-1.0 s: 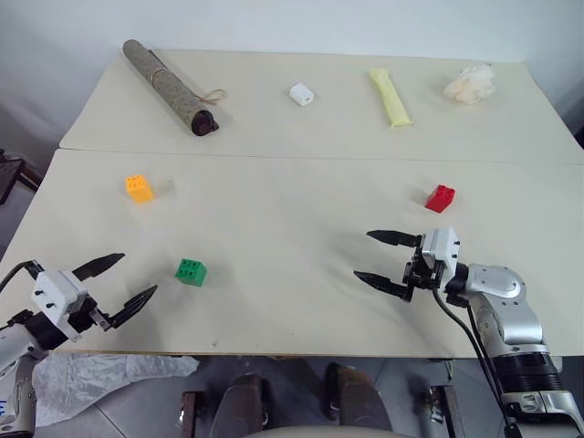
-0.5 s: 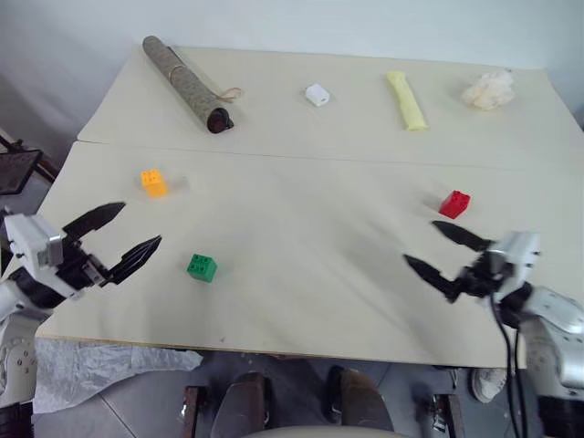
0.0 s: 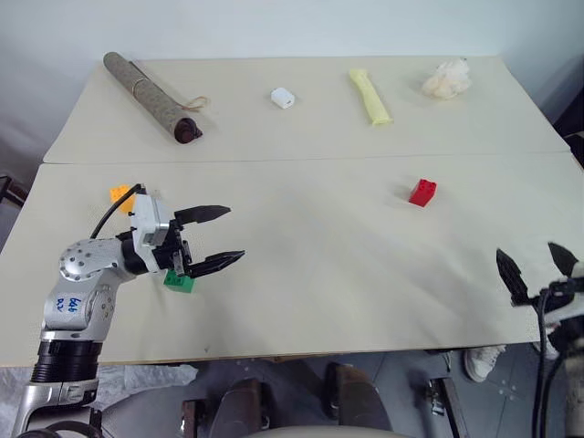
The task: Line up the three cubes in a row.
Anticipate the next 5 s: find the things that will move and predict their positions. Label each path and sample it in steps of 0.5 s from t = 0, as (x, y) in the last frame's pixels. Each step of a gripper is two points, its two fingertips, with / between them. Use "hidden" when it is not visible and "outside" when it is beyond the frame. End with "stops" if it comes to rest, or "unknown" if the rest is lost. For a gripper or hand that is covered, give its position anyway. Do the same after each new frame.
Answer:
red toy brick: (422, 193) (438, 198) (433, 193) (413, 189) (343, 232) (344, 233) (346, 233) stops
green toy brick: (180, 279) (190, 273) (185, 275) (182, 277) (181, 278) (181, 278) (183, 276) (189, 273) (208, 263) (254, 241) (291, 227)
orange toy brick: (124, 199) (139, 189) (131, 191) (127, 193) (125, 193) (125, 193) (128, 192) (136, 189) stops
left gripper: (231, 210)/(245, 252) (232, 215)/(245, 257) (230, 216)/(246, 258) (224, 213)/(242, 255) (211, 217)/(231, 257) (179, 211)/(206, 247) (100, 273)/(140, 295) (144, 280)/(184, 297) (194, 259)/(224, 270) (247, 234)/(258, 250) (287, 219)/(288, 237)
right gripper: (548, 242)/(497, 248) (476, 185)/(439, 185) (442, 190)/(419, 196) (422, 184)/(404, 193) (344, 220)/(341, 241) (344, 199)/(349, 238) (380, 216)/(383, 261) (379, 231)/(384, 277) (384, 237)/(387, 283) (403, 242)/(398, 287) (418, 248)/(402, 292)

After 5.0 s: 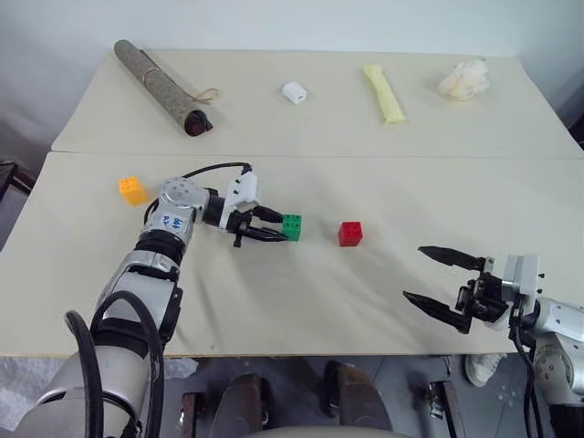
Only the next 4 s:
orange toy brick: (133, 190) (134, 189) (129, 192) (142, 187) (137, 188) (158, 199) (196, 215) (235, 231) (233, 228)
left gripper: (287, 219)/(288, 237) (276, 216)/(280, 242) (197, 206)/(217, 239) (90, 247)/(133, 250) (110, 203)/(138, 199) (149, 196)/(167, 197) (194, 207)/(204, 218) (238, 218)/(241, 238) (228, 201)/(232, 236)
right gripper: (418, 248)/(402, 292) (409, 242)/(392, 286) (376, 220)/(363, 263) (349, 213)/(346, 261) (341, 215)/(339, 264) (350, 219)/(345, 267) (365, 225)/(356, 270) (381, 230)/(367, 273) (385, 229)/(371, 272)

